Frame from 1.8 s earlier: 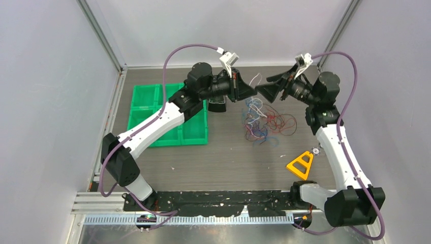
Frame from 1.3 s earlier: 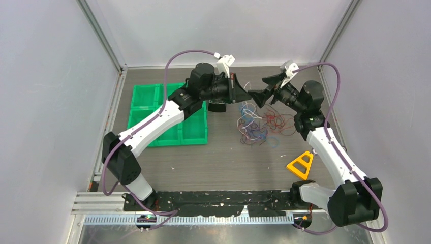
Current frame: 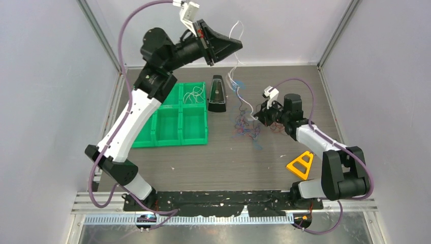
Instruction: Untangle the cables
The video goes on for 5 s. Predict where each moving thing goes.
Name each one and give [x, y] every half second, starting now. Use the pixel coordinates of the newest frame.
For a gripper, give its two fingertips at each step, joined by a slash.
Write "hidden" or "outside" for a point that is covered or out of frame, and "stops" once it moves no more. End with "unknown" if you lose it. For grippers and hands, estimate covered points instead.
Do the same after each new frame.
white cable: [238, 74] [222, 70] [219, 67] [213, 60] [208, 54] [181, 62] [170, 63] [180, 49] [182, 50] [193, 79] [195, 89]
blue cable: [240, 98] [233, 108] [239, 113] [246, 117] [254, 121] stops
blue cable: [251, 132] [241, 135] [241, 136] [243, 137] stops
purple cable: [246, 125] [242, 130] [243, 132] [243, 134] stops
robot's left gripper: [242, 43]/[242, 43] [228, 33]/[228, 34] [230, 33]/[231, 33] [231, 29]/[231, 29] outside outside [160, 18]/[161, 18] outside outside [185, 47]/[185, 47] [186, 74]/[186, 74]
robot's right gripper: [255, 116]/[255, 115] [257, 122]/[269, 112] [220, 113]/[230, 99] [215, 98]/[217, 96] [263, 112]/[264, 111] [268, 132]/[272, 126] [263, 128]/[272, 116] stops

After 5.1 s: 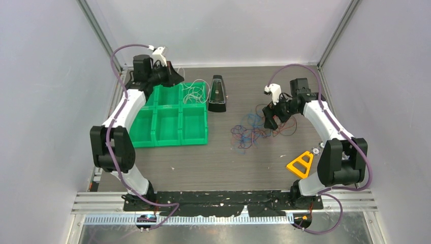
robot's left gripper: [183, 78]/[183, 78] [189, 87]/[190, 87] [195, 100]/[196, 100] [191, 86]/[200, 89] [195, 85]/[200, 87] [188, 101]/[194, 103] [171, 102]/[180, 100] [180, 104]/[181, 103] [191, 77]/[191, 77] [196, 97]/[196, 97] [191, 93]/[198, 93]

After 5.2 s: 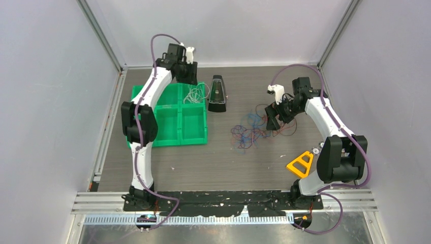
robot's left gripper: [190, 83]/[197, 84] [192, 80]/[198, 85] [196, 83]/[199, 90] [200, 85]/[201, 85] [189, 82]/[189, 83] [190, 89]/[190, 89] [190, 87]/[194, 94] [166, 81]/[177, 82] [174, 100]/[178, 99] [172, 99]/[175, 98] [180, 91]/[181, 90]

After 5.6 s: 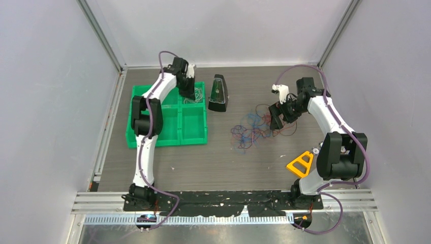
blue cable: [253, 123] [253, 123] [253, 123] [252, 124] [250, 128] [248, 134] [243, 134] [233, 95] [207, 63] [177, 66] [164, 82]
red cable: [265, 131] [265, 131] [265, 130] [261, 128] [257, 130] [255, 134] stops
black cable: [278, 122] [278, 122] [278, 122] [271, 121] [265, 125] [262, 131] [267, 133] [273, 134] stops
robot's left gripper: [195, 98]/[195, 98] [190, 91]/[198, 92] [173, 74]/[191, 80] [170, 86]/[187, 97] [227, 114]/[232, 123] [241, 127]/[245, 135] [244, 135]/[244, 136] [231, 78]/[231, 78] [199, 24]/[200, 24] [163, 53]/[164, 53] [156, 62]/[157, 62]
robot's right gripper: [271, 128]/[283, 120] [271, 127]/[283, 119] [274, 126]/[287, 119] [272, 122]/[275, 121] [263, 126]/[264, 125] [262, 129]/[263, 129] [264, 134]/[265, 134] [272, 133]/[272, 133] [273, 134]/[274, 134] [269, 139]/[277, 132] [268, 137]/[278, 127]

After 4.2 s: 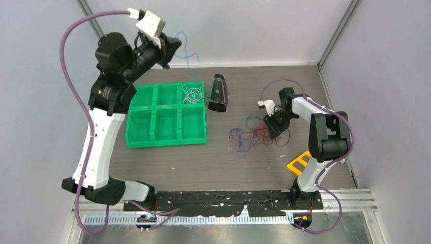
blue cable: [189, 61] [165, 72] [164, 82] hidden [168, 98] stops
robot's left gripper: [180, 40]/[181, 40] [157, 54]/[157, 54] [162, 83]/[163, 83] [163, 80]/[177, 87] [237, 119]/[241, 126] [241, 115]/[244, 120] [241, 116]/[244, 120] [242, 121]/[245, 125] [240, 122]/[246, 128] [244, 126]/[244, 127] [245, 112]/[246, 112]
robot's right gripper: [272, 138]/[276, 134] [267, 138]/[277, 129] [269, 133]/[280, 124] [267, 134]/[277, 125] [265, 132]/[274, 127] [262, 125]/[271, 123] [271, 126]/[280, 125] [275, 127]/[284, 126] [274, 127]/[284, 126] stops

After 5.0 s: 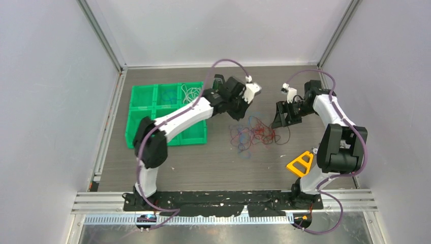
blue cable: [245, 134] [254, 106] [256, 77] [228, 62] [193, 76] [169, 88] [168, 96] stops
robot's left gripper: [244, 116]/[244, 117] [255, 87]/[256, 87] [259, 70]/[260, 70] [209, 32]/[210, 32] [168, 62]/[168, 62] [160, 82]/[160, 82] [163, 97]/[163, 97] [154, 83]/[169, 89] [192, 94]/[204, 108] [232, 133]/[235, 143] [233, 130]/[236, 139]
robot's right gripper: [272, 127]/[282, 125] [261, 113]/[273, 100] [239, 110]/[244, 104] [247, 123]/[252, 118] [252, 122]/[260, 112] [254, 120]/[263, 111] [254, 118]/[264, 109] [259, 125]/[267, 117] [256, 138]/[264, 133] [258, 138]/[259, 137] [259, 139]/[259, 139]

